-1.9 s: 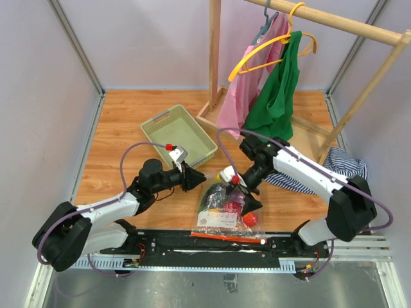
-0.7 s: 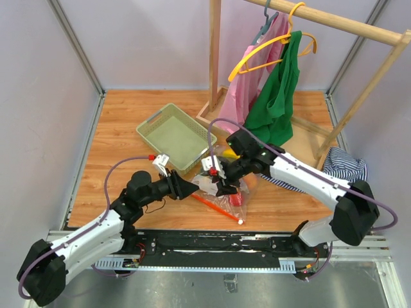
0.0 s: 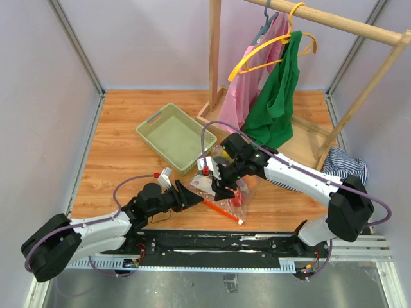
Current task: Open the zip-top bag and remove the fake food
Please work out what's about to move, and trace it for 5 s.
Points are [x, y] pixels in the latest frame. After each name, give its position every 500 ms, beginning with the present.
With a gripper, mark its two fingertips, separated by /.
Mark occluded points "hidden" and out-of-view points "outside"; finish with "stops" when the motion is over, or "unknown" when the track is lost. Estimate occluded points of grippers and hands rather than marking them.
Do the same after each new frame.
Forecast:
clear zip-top bag with orange zipper: [228, 184] [228, 184] [228, 184] [228, 184] [228, 184] [228, 184] [229, 181] [230, 176] [230, 175] [231, 174] [228, 176]
red-orange fake pear: [236, 198] [236, 198] [236, 198] [236, 198] [236, 198] [236, 198] [237, 195] [238, 190] [240, 189] [240, 188] [239, 191]
robot's left gripper: [198, 201]/[203, 198] [200, 198]/[204, 194] [200, 201]/[204, 196] [202, 200]/[205, 195] [202, 204]/[206, 199] [206, 202]/[209, 196] [212, 190]/[212, 190] [218, 169]/[218, 169] [218, 165]/[218, 164] [222, 164]/[223, 163] [207, 177]/[211, 176]
robot's right gripper: [215, 200]/[212, 186] [215, 199]/[213, 186] [215, 199]/[213, 186] [215, 199]/[213, 186] [215, 199]/[213, 185] [216, 199]/[213, 185] [217, 199]/[214, 184] [221, 184]/[223, 166] [223, 177]/[227, 165] [225, 171]/[225, 170] [220, 176]/[220, 175]

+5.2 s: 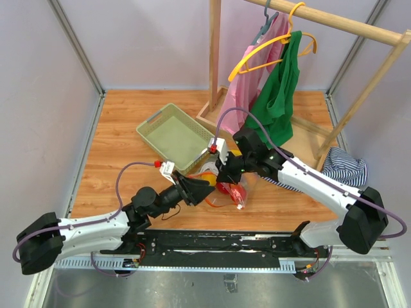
clear zip-top bag with orange zipper: [227, 178] [226, 180] [224, 186] [220, 190] [220, 190] [220, 190] [220, 190] [220, 190] [224, 195] stops
yellow-orange fake citrus: [209, 179] [206, 181] [200, 184] hidden hidden hidden hidden hidden hidden hidden hidden
red-orange fake pear: [238, 193] [235, 196] [223, 205] [219, 207] [218, 206] [217, 206] [216, 206] [218, 205] [222, 211] [223, 213] [219, 212]
dark red fake apple: [224, 186] [222, 188] [214, 194] [211, 194] [210, 193] [209, 192] [209, 191] [212, 190] [216, 196] stops
robot's left gripper: [209, 182]/[214, 187] [199, 182]/[210, 189] [191, 179]/[206, 185] [189, 184]/[201, 188] [192, 184]/[203, 189] [191, 184]/[203, 187] [189, 181]/[201, 185] [192, 178]/[204, 185] [198, 187]/[207, 194] [191, 187]/[204, 194] [193, 183]/[205, 190]
robot's right gripper: [217, 180]/[217, 179] [215, 182]/[215, 181] [208, 192]/[208, 192] [215, 193]/[213, 181] [210, 182]/[210, 177] [209, 176]/[209, 175] [207, 178]/[208, 177] [204, 180]/[204, 180] [206, 190]/[206, 189] [210, 190]/[210, 189] [207, 186]/[208, 185]

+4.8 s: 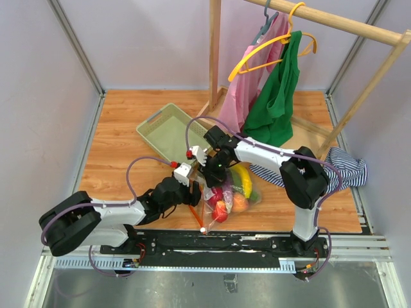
yellow-orange fake citrus: hidden hidden hidden hidden hidden [199, 205] [198, 207] [196, 204] [193, 178] [187, 147] [186, 147]
robot's left gripper: [191, 185]/[204, 191] [197, 180]/[205, 187] [198, 182]/[207, 189] [200, 183]/[208, 189] [201, 187]/[208, 193] [200, 201]/[206, 207] [195, 207]/[201, 212] [191, 203]/[198, 205] [187, 177]/[196, 180] [180, 147]/[190, 148] [180, 149]/[190, 149]
robot's right gripper: [208, 187]/[208, 185] [209, 182]/[210, 180] [206, 176]/[206, 175] [204, 180]/[204, 179] [216, 176]/[217, 164] [233, 209]/[221, 187] stops

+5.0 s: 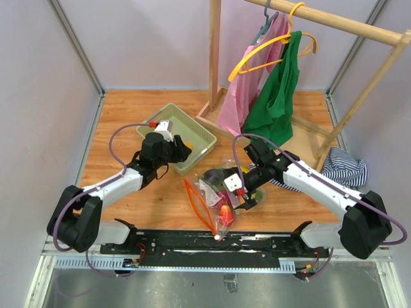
clear zip-top bag with orange zipper: [225, 196] [225, 196] [225, 196] [225, 196] [225, 196] [225, 196] [225, 193] [225, 189] [226, 185] [226, 183] [226, 181]
red-orange fake pear: [226, 216] [226, 216] [226, 216] [226, 216] [226, 216] [225, 216] [219, 213] [213, 209] [210, 207] [209, 204] [207, 202]
dark red fake apple: [221, 200] [221, 200] [221, 200] [221, 200] [221, 200] [221, 200] [218, 196] [216, 191] [215, 187] [215, 184] [214, 182]
robot's left gripper: [181, 149]/[190, 149] [177, 141]/[195, 140] [180, 152]/[195, 156] [182, 170]/[189, 174] [196, 204]/[198, 204] [199, 210]/[202, 210] [204, 209]/[210, 210] [205, 207]/[214, 209] [208, 202]/[218, 207] [211, 201]/[218, 204] [207, 198]/[214, 201]
robot's right gripper: [234, 208]/[221, 186] [234, 208]/[221, 186] [234, 208]/[221, 186] [235, 215]/[219, 194] [235, 222]/[218, 206] [234, 219]/[219, 205] [227, 210]/[220, 202] [222, 205]/[219, 201] [221, 204]/[220, 202] [221, 203]/[220, 201] [227, 193]/[225, 191]

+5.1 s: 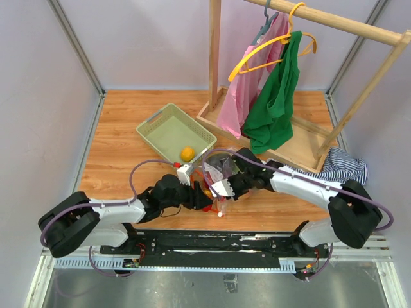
red-orange fake pear: [207, 201] [200, 193] [194, 185] [191, 174] [186, 163] [183, 153] [180, 147] [176, 141] hidden hidden [157, 136]
robot's left gripper: [205, 199]/[213, 201] [199, 192]/[207, 194] [192, 180]/[200, 182] [187, 170]/[195, 172] [183, 159]/[191, 160] [179, 151]/[188, 151] [175, 147]/[184, 145] [170, 141]/[179, 137] [162, 138]/[180, 130] [155, 140]/[174, 131] [163, 151]/[180, 148]

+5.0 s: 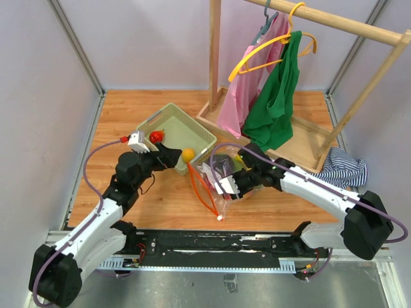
dark red fake apple: [214, 181] [213, 180] [213, 180] [213, 180] [213, 180] [211, 181] [209, 183] [205, 190] [201, 191] stops
robot's left gripper: [164, 152]/[180, 150] [180, 167]/[188, 168] [192, 180]/[196, 183] [191, 179]/[196, 185] [200, 186]/[205, 193] [200, 182]/[206, 194] [200, 189]/[207, 203] [199, 182]/[209, 201] [203, 181]/[214, 199] [200, 185]/[210, 199] [202, 191]/[211, 201]
robot's right gripper: [231, 191]/[228, 184] [230, 187]/[227, 179] [228, 186]/[224, 174] [224, 186]/[216, 172] [220, 183]/[213, 169] [219, 185]/[213, 172] [220, 186]/[214, 174] [219, 189]/[217, 184] [216, 191]/[215, 188] [216, 189]/[216, 188] [221, 179]/[220, 178]

